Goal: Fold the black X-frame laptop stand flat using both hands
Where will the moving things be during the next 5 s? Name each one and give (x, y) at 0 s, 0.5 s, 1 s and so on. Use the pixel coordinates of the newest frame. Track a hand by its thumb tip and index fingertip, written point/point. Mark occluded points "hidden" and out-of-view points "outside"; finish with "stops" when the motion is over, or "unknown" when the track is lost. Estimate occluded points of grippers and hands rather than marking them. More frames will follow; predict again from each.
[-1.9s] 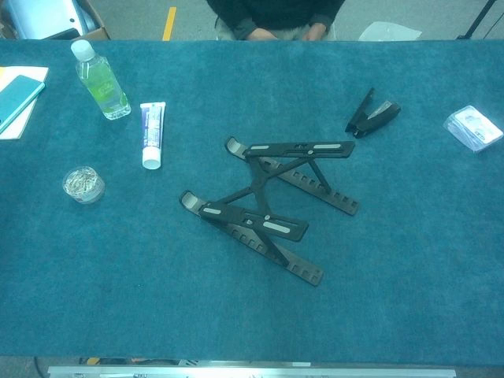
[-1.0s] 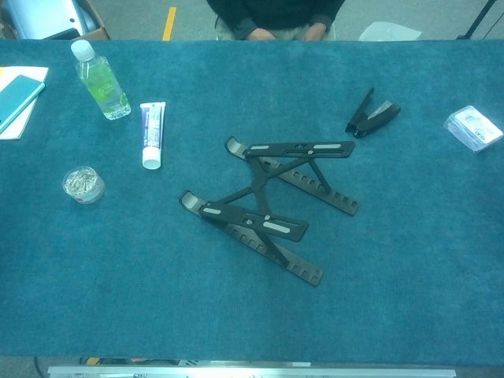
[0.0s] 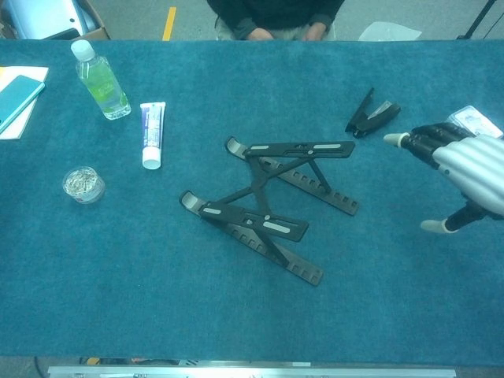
black X-frame laptop stand: (266, 202) (266, 202) (265, 200) (255, 187) (236, 169) (228, 160) (233, 162) stops
right robot hand: (421, 225)/(384, 139) (399, 234)/(361, 152) (357, 224)/(320, 147) (315, 204)/(274, 132) (273, 183)/(229, 114) (259, 175)/(217, 106) (273, 185)/(228, 112) (289, 188)/(239, 105) (321, 191)/(273, 105) (343, 191)/(305, 119) (304, 182)/(284, 142)

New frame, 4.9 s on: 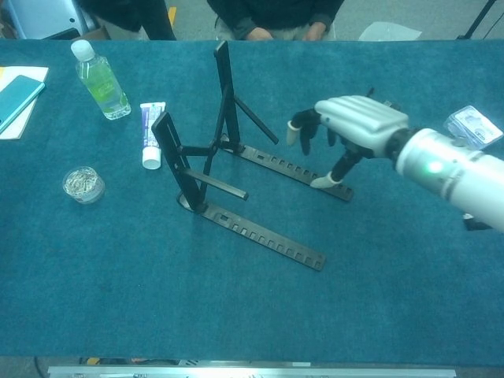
right robot hand: (311, 184)/(291, 143) (278, 175)/(260, 137) (263, 167)/(248, 133) (257, 172)/(239, 136) (238, 196)/(212, 154) (214, 226)/(185, 181) (213, 237)/(190, 198) (210, 235)/(192, 200) (227, 227)/(206, 189) (273, 171)/(260, 136) (259, 164)/(249, 131)

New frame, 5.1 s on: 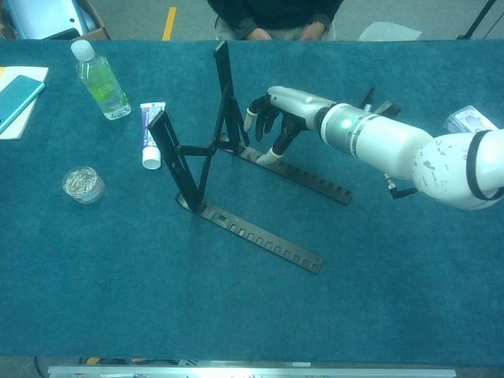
black X-frame laptop stand: (233, 164) (232, 164) (232, 163) (232, 163) (232, 163) (234, 164) (246, 171) (261, 193) (265, 200) stops
left robot hand: outside outside outside outside (62, 202)/(93, 129) (113, 218)/(155, 150) (139, 224)/(184, 156) (145, 241)/(197, 173) (144, 231)/(195, 171) (146, 223)/(192, 169) (159, 226)/(204, 176)
right robot hand: (257, 162)/(247, 130) (250, 160)/(241, 129) (251, 164)/(239, 131) (325, 145)/(308, 91) (388, 102)/(372, 12) (407, 89)/(393, 0) (420, 88)/(407, 0) (429, 86)/(416, 0) (412, 106)/(395, 20) (374, 130)/(344, 35) (344, 156)/(316, 71)
human hand on the left: (270, 38)/(268, 43) (282, 37)/(274, 42) outside outside outside outside outside outside (283, 37)/(274, 42) stops

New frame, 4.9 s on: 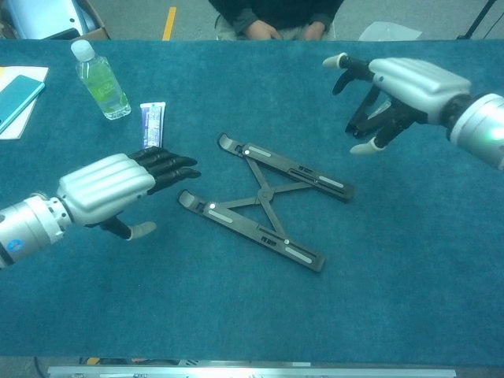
black X-frame laptop stand: (265, 201) (265, 201) (265, 201) (265, 201) (265, 201) (265, 201) (265, 201) (264, 202) (263, 203) (260, 204) (256, 207)
left robot hand: (155, 225)/(200, 174) (176, 231)/(220, 183) (198, 235)/(239, 187) (208, 233)/(247, 184) (220, 235)/(256, 186) (224, 234)/(259, 184) (226, 233)/(260, 183) (228, 232)/(262, 182) (231, 230)/(261, 178) (231, 226)/(259, 174) (232, 224)/(256, 172)
right robot hand: (350, 150)/(323, 64) (319, 177)/(287, 100) (317, 189)/(286, 116) (314, 195)/(286, 128) (306, 199)/(279, 135) (303, 204)/(275, 140) (300, 208)/(272, 146) (297, 212)/(268, 149) (292, 218)/(261, 154) (287, 224)/(256, 159) (282, 231)/(249, 163)

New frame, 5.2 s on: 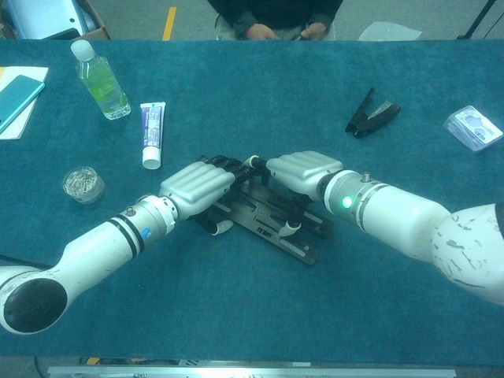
black X-frame laptop stand: (255, 209) (254, 209) (254, 209) (254, 209) (251, 208) (247, 205) (244, 202) stops
left robot hand: (232, 223)/(255, 171) (229, 222)/(260, 173) (232, 223)/(264, 180) (232, 222)/(265, 183) (226, 217)/(258, 183) (220, 209)/(249, 181) (218, 204)/(249, 175) (206, 192)/(241, 150) (160, 149)/(187, 96) (73, 118)/(82, 49) outside
right robot hand: (280, 234)/(245, 165) (287, 223)/(252, 154) (303, 158)/(277, 76) (310, 159)/(285, 79) (307, 161)/(282, 81) (305, 163)/(280, 82) (303, 163)/(279, 83) (318, 154)/(296, 72) (372, 132)/(361, 42) (460, 121)/(469, 29) outside
human hand on the left: (278, 38)/(271, 43) (280, 39)/(272, 43) (283, 37)/(276, 43) (286, 36)/(276, 43) (284, 36)/(275, 43) (277, 37)/(270, 43) (262, 38)/(257, 43) (261, 38)/(256, 43) (267, 38)/(258, 43) (260, 34)/(260, 41) (266, 37)/(259, 42)
human hand on the right: (301, 35)/(307, 41) (291, 32)/(301, 40) (281, 34)/(295, 40) (284, 31)/(298, 40) (285, 31)/(298, 40) (287, 32)/(301, 40) (297, 37)/(307, 42) (310, 34)/(310, 42) stops

